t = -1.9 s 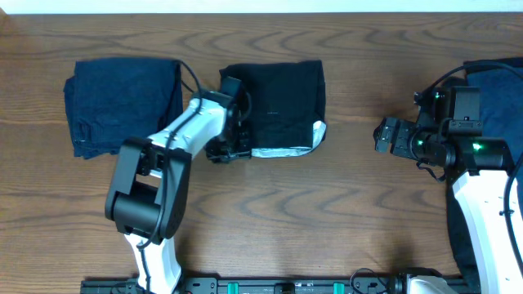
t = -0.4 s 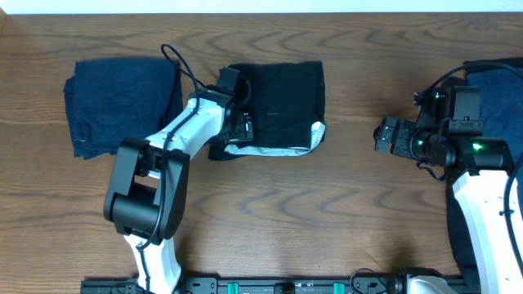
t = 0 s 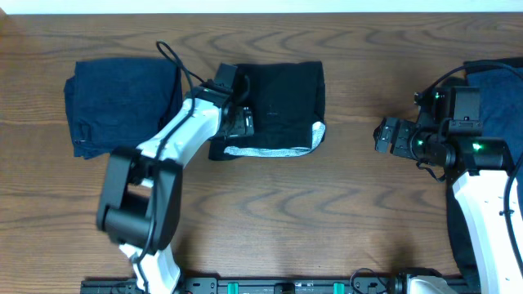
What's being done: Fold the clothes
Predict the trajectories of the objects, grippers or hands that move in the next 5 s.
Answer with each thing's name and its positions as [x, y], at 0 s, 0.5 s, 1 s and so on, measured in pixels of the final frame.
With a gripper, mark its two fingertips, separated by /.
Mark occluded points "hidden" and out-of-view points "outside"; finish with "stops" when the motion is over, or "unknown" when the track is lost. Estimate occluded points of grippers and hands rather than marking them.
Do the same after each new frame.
folded black shorts with light waistband: [270, 109] [270, 109] [270, 109] [270, 109] [273, 108] [272, 105] [252, 94] [204, 78] [162, 68] [135, 68] [125, 74]
robot's left gripper: [214, 128]/[249, 125] [220, 121]/[256, 117] [223, 137]/[257, 134] [227, 137]/[256, 134] [244, 135]/[246, 135] [248, 126]/[249, 126] [227, 103]/[228, 103] [182, 81]/[183, 82] [134, 69]/[135, 70] [101, 73]/[102, 73] [86, 81]/[87, 81]

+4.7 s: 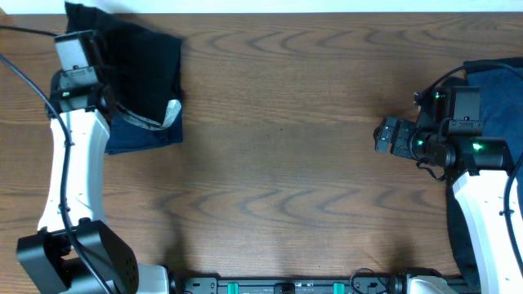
folded black shorts with light waistband: [125, 69] [124, 77] [123, 85] [123, 93] stops
robot's left gripper: [91, 78]/[92, 78] [68, 89]/[102, 83] [85, 72]/[86, 71] [149, 92]/[150, 92] [168, 106]/[168, 106] [84, 88]/[85, 87] [89, 127]/[89, 127] [81, 101]/[82, 100] [127, 80]/[141, 70] [118, 89]/[148, 69] [118, 89]/[148, 69]

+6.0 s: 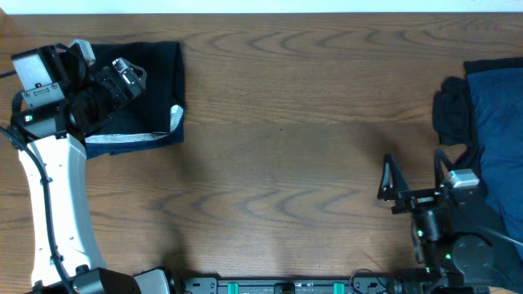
robot's left gripper: [118, 90]/[148, 69] [118, 90]/[148, 69] [118, 90]/[148, 69] [118, 90]/[147, 69] [118, 90]/[147, 69] [118, 90]/[147, 69] [115, 85]/[147, 66] [152, 123]/[195, 127] [175, 184]/[213, 192] [177, 172]/[213, 180] [146, 163]/[185, 161]
robot's right gripper: [387, 154]/[432, 150] [380, 158]/[422, 154] [374, 164]/[417, 162] stops

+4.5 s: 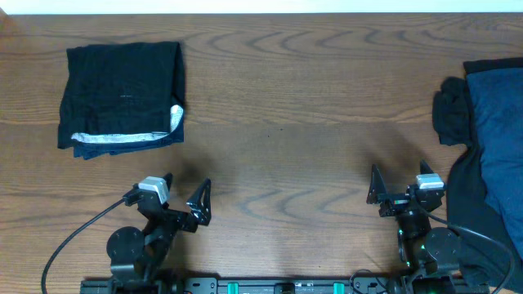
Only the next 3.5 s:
robot's left gripper: [177, 172]/[213, 180] [146, 163]/[185, 161] [144, 157]/[189, 160] [150, 162]/[194, 166] stops

